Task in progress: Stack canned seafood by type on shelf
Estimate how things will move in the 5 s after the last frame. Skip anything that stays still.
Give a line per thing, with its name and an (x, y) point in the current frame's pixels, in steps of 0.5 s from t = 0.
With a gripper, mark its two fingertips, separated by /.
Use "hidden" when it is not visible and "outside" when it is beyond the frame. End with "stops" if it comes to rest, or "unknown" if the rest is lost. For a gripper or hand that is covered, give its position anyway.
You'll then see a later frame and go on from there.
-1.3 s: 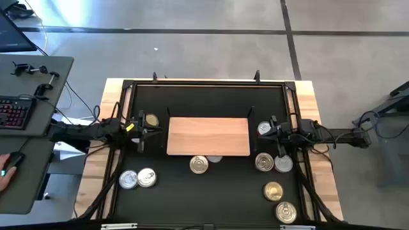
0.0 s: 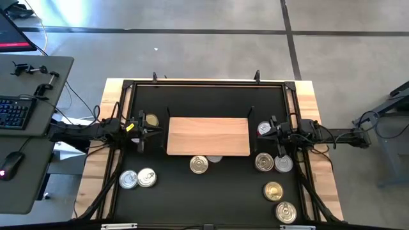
wooden shelf: (208, 136) (208, 136) (208, 136) (208, 136) (208, 136) (208, 136) (209, 136) (213, 146) (213, 127) (217, 109) (220, 100)
can with gold lid: (199, 164) (199, 164) (199, 164) (199, 164) (199, 164) (199, 164) (199, 164) (203, 180) (212, 206) (213, 211) (213, 211)
right gripper: (258, 135)/(258, 138) (258, 135)/(258, 137) (258, 135)/(258, 137) (258, 134)/(258, 136) (267, 122)/(267, 125) (256, 115)/(256, 122) (246, 117)/(248, 126) (243, 115)/(245, 119) (246, 102)/(247, 105) (251, 91)/(252, 93) (252, 86)/(253, 89)

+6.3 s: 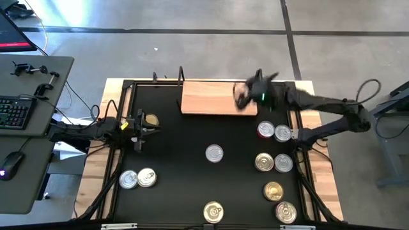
can with gold lid: (213, 211) (213, 211) (213, 211) (209, 201) (197, 176) (186, 141) stops
red can with silver lid: (214, 153) (214, 153) (214, 153) (214, 153) (214, 153) (214, 153) (217, 152) (220, 151) (222, 150) (222, 147) (219, 145)
right gripper: (239, 98)/(242, 106) (225, 172)/(233, 180) (214, 198)/(224, 203) (209, 198)/(214, 200) (197, 172)/(199, 177) (190, 140)/(190, 143) (202, 147)/(205, 147) (214, 153)/(220, 151) (221, 157)/(229, 153) (219, 153)/(227, 150) (218, 153)/(225, 147)

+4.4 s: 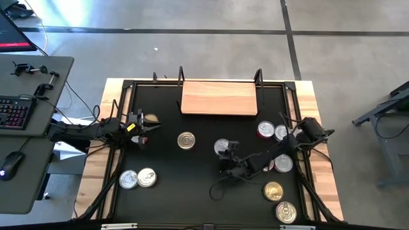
red can with silver lid: (222, 148) (220, 145) (216, 143) (214, 142) (214, 141) (214, 140) (215, 139) (215, 137) (215, 137) (215, 137) (211, 139)
right gripper: (219, 153)/(227, 150) (219, 153)/(226, 148) (214, 152)/(222, 147) (212, 152)/(220, 145) (212, 151)/(220, 143) (212, 149)/(221, 142) (213, 147)/(220, 139) (213, 143)/(218, 132) (214, 141)/(218, 131) (215, 140)/(218, 130) (213, 143)/(215, 132)

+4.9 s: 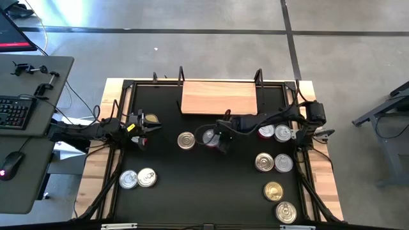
red can with silver lid: (212, 139) (209, 139) (208, 139) (213, 140) (211, 150) (207, 154) (207, 150) (207, 141) (210, 122) (217, 95) (219, 94)
right gripper: (214, 142)/(215, 131) (209, 148)/(216, 139) (207, 148)/(213, 136) (209, 148)/(216, 138) (210, 155)/(214, 147) (207, 159)/(210, 151) (206, 154)/(208, 146) (207, 145)/(207, 136) (211, 126)/(210, 118) (220, 97)/(217, 91) (222, 92)/(219, 87)

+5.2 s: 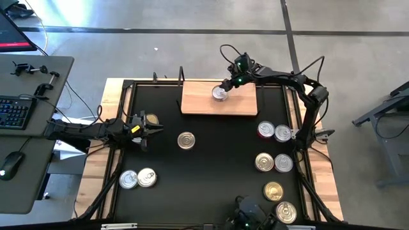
right gripper: (223, 91)/(220, 86) (222, 99)/(219, 93) (225, 102)/(222, 96) (224, 102)/(222, 96) (226, 98)/(222, 92) (224, 100)/(220, 94) (222, 98)/(219, 92) stops

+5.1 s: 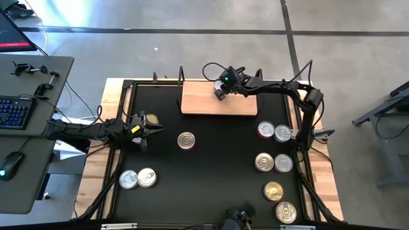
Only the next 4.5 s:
can with gold lid: (186, 141) (186, 141) (186, 141) (186, 141) (185, 141) (185, 139) (193, 135) (201, 139) stops
left gripper: (164, 127)/(164, 129) (164, 128)/(164, 130) (164, 128)/(164, 130) (164, 128)/(164, 130) (164, 127)/(164, 130) (164, 127)/(164, 129) (164, 127)/(164, 129) (164, 127)/(164, 129) (165, 130)/(165, 133) (170, 137)/(170, 140)
right gripper: (219, 96)/(217, 91) (209, 108)/(207, 100) (204, 152)/(203, 143) (204, 166)/(203, 156) (195, 154)/(196, 143) (186, 145)/(190, 133) (194, 144)/(198, 133) (201, 148)/(207, 138) (203, 152)/(208, 144) (204, 153)/(207, 145)

